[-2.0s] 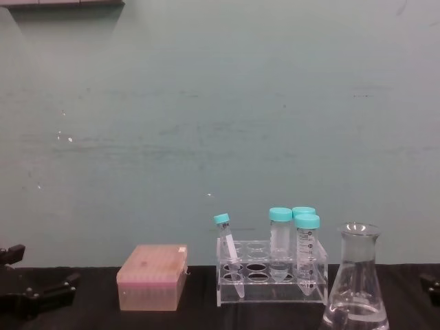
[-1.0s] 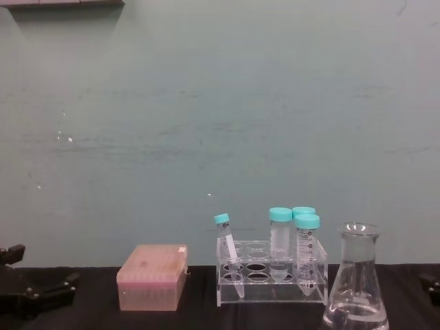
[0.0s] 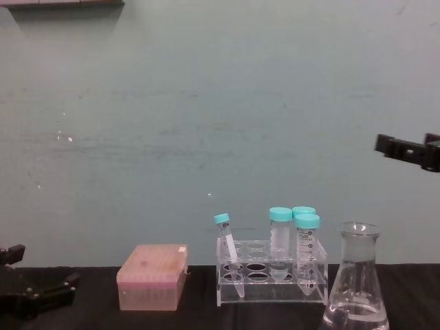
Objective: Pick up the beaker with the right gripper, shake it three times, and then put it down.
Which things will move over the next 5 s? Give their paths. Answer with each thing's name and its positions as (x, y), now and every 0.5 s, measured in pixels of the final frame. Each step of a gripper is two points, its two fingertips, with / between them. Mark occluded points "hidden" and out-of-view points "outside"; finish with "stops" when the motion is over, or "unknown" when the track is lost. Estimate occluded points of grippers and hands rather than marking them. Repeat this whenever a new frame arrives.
robot's right gripper: (375, 155)/(421, 152) (360, 195)/(402, 192) (360, 236)/(401, 229) (353, 261)/(394, 249) (339, 275)/(380, 260) (324, 275)/(366, 260) (320, 272)/(363, 259) (323, 273)/(367, 261) (320, 271)/(364, 260) (316, 270)/(360, 260) (318, 270)/(358, 260)

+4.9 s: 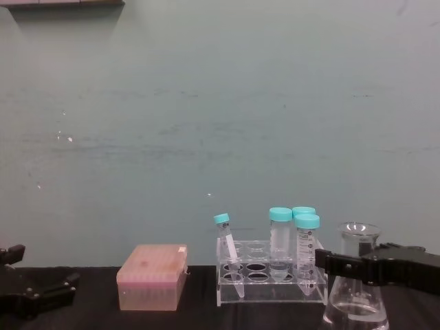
clear glass conical flask: (357, 285) (357, 285) (357, 285) (362, 272) (362, 264) (355, 254) (360, 254) (403, 242) (435, 215) (435, 223) (418, 247)
robot's right gripper: (317, 270)/(359, 260) (325, 267)/(350, 261) (328, 267)/(348, 262) (332, 250)/(352, 245) (338, 217)/(358, 212) (350, 208)/(365, 222) (367, 198)/(376, 221) (374, 210)/(396, 202) (394, 207)/(410, 184) (394, 209)/(409, 184) (374, 216)/(394, 206)

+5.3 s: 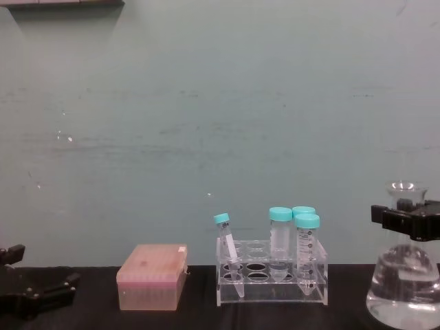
clear glass conical flask: (406, 263) (404, 268) (399, 273) (375, 265) (365, 251) (408, 242) (439, 233) (428, 238) (408, 258) (402, 263) (399, 265)
robot's right gripper: (374, 224)/(394, 219) (374, 229)/(394, 224) (374, 229)/(394, 224) (367, 217)/(381, 233) (373, 189)/(380, 214) (382, 215)/(401, 217) (406, 223)/(420, 201) (397, 225)/(411, 201) (368, 223)/(386, 215) (366, 227)/(384, 221) (366, 227)/(384, 220)

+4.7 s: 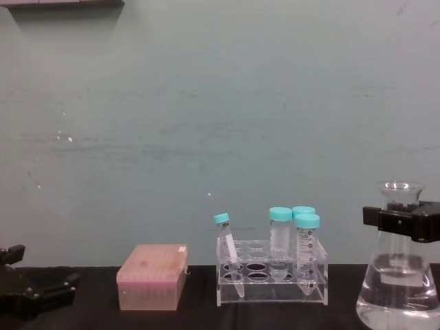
clear glass conical flask: (399, 265) (399, 265) (398, 265) (383, 262) (358, 256) (390, 254) (421, 253) (439, 240) (435, 239) (417, 251) (415, 255)
robot's right gripper: (366, 227)/(384, 221) (366, 226)/(384, 220) (366, 226)/(384, 220) (360, 212)/(377, 214) (350, 197)/(357, 221) (353, 202)/(363, 223) (382, 228)/(398, 211) (396, 237)/(407, 210) (397, 226)/(412, 204) (385, 213)/(403, 206) (382, 216)/(401, 211)

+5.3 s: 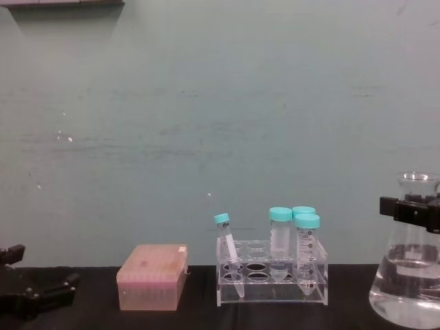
clear glass conical flask: (414, 257) (415, 254) (419, 247) (389, 261) (371, 275) (368, 281) (367, 283) (365, 284) stops
robot's right gripper: (382, 217)/(401, 212) (383, 216)/(402, 211) (388, 208)/(407, 202) (360, 218)/(378, 213) (340, 236)/(358, 231) (339, 248)/(357, 243) (339, 251)/(357, 246) (338, 253)/(356, 247) (334, 256)/(352, 251) (334, 259)/(352, 254) (336, 256)/(354, 251)

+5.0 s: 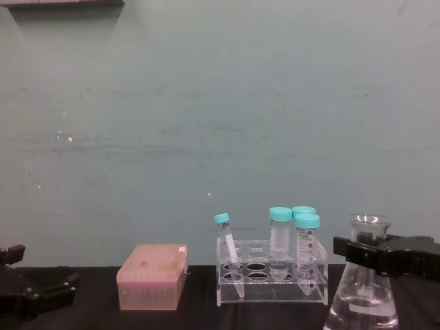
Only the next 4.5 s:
robot's right gripper: (336, 256)/(354, 251) (333, 256)/(351, 251) (331, 257)/(350, 252) (330, 259)/(348, 254) (330, 261)/(348, 256) (326, 261)/(351, 254) (320, 263)/(359, 252) (330, 246)/(368, 237) (384, 183)/(431, 177) (423, 245)/outside

